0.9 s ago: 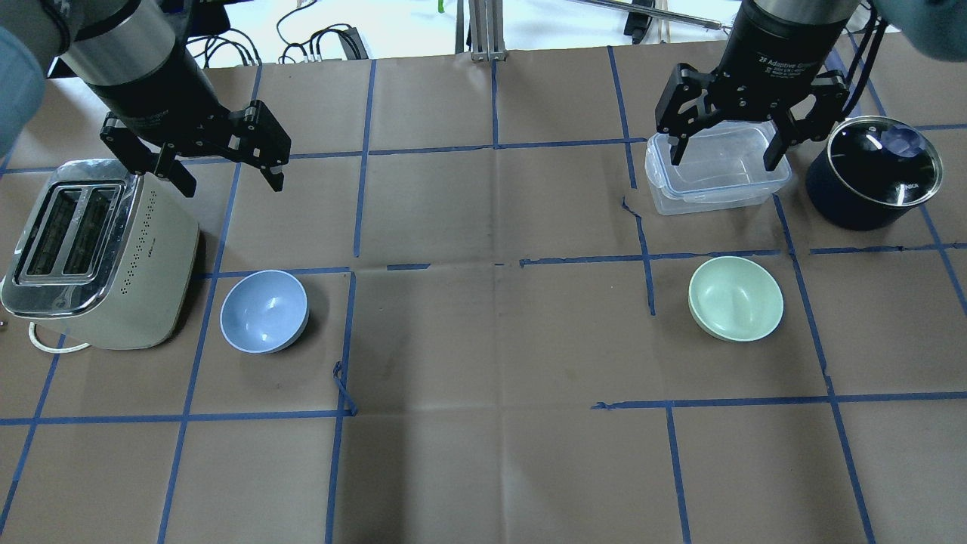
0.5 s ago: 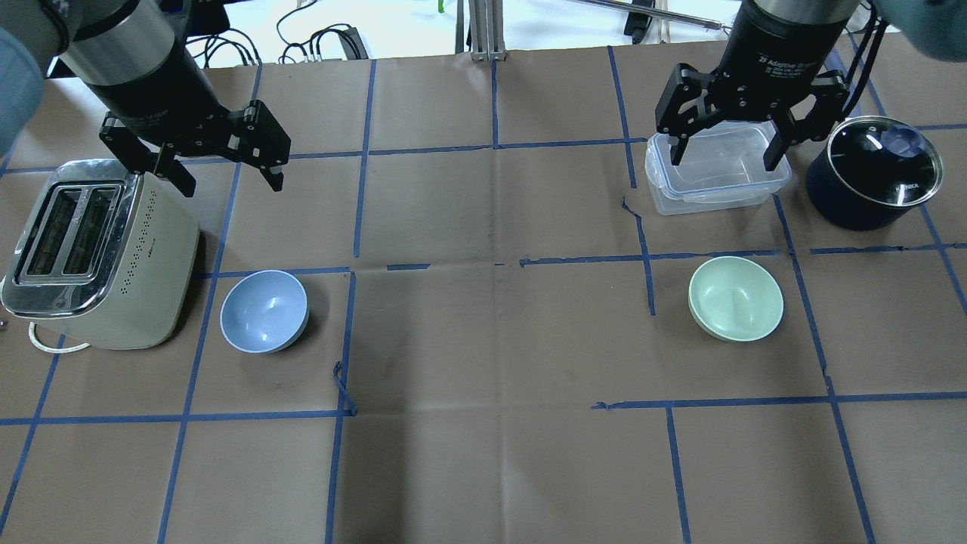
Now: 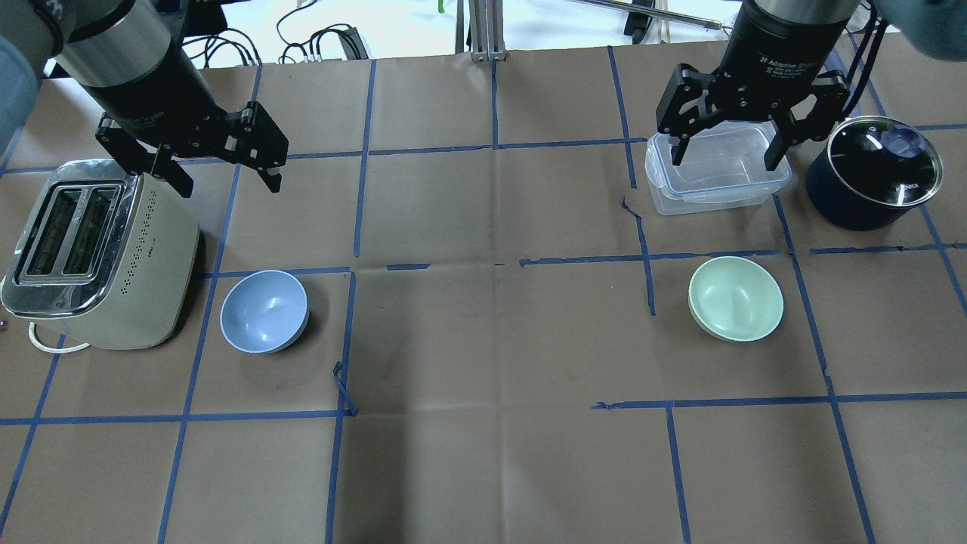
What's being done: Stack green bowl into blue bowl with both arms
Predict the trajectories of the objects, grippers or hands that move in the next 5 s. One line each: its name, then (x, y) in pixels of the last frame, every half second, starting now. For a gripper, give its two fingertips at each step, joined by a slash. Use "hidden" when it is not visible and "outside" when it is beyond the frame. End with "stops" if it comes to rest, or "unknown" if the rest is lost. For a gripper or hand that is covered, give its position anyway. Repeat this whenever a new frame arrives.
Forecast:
blue bowl: (264, 311) (264, 311) (264, 311) (264, 311) (263, 310) (265, 300) (311, 260) (389, 237) (490, 257) (496, 261) (497, 261)
green bowl: (736, 298) (736, 298) (736, 298) (736, 298) (736, 298) (736, 298) (736, 298) (737, 295) (752, 267) (766, 231) (775, 201)
robot's left gripper: (194, 191)/(276, 186) (188, 221)/(260, 219) (237, 268)/(296, 266) (265, 291)/(316, 289) (284, 304)/(311, 302) (296, 295)/(299, 295) (348, 257)/(350, 257) (464, 232)/(466, 232) (516, 259)/(518, 260) (515, 263)/(533, 269) (468, 231)/(523, 246)
robot's right gripper: (679, 162)/(763, 168) (729, 161)/(811, 163) (831, 188)/(906, 187) (817, 229)/(885, 227) (770, 277)/(830, 275) (747, 303)/(802, 301) (751, 301)/(794, 299) (770, 292)/(776, 292) (788, 261)/(791, 261) (811, 217)/(814, 217) (812, 200)/(815, 200)

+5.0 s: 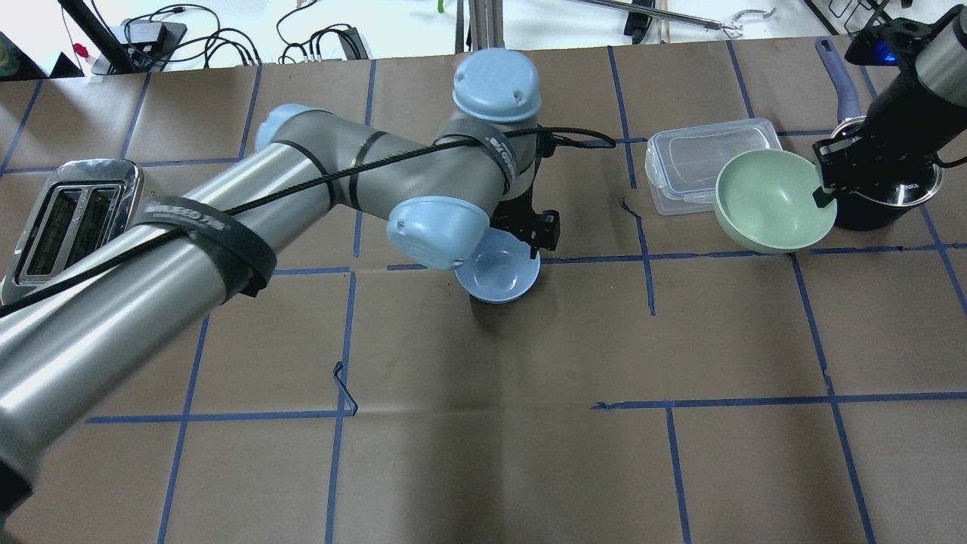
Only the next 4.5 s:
green bowl: (775, 201) (709, 189) (568, 187) (495, 208) (489, 230) (495, 252) stops
robot's left gripper: (468, 231)/(523, 246) (348, 208)/(419, 216) (236, 218)/(317, 218) (216, 211)/(296, 208) (214, 191)/(296, 187) (214, 176)/(296, 173) stops
robot's right gripper: (812, 200)/(815, 200) (741, 192)/(745, 193) (599, 200)/(602, 200) (530, 225)/(533, 226) (530, 240)/(533, 241) (534, 255)/(538, 255) (527, 216)/(564, 225) (580, 168)/(647, 178) (660, 180)/(742, 185) (674, 186)/(758, 191)

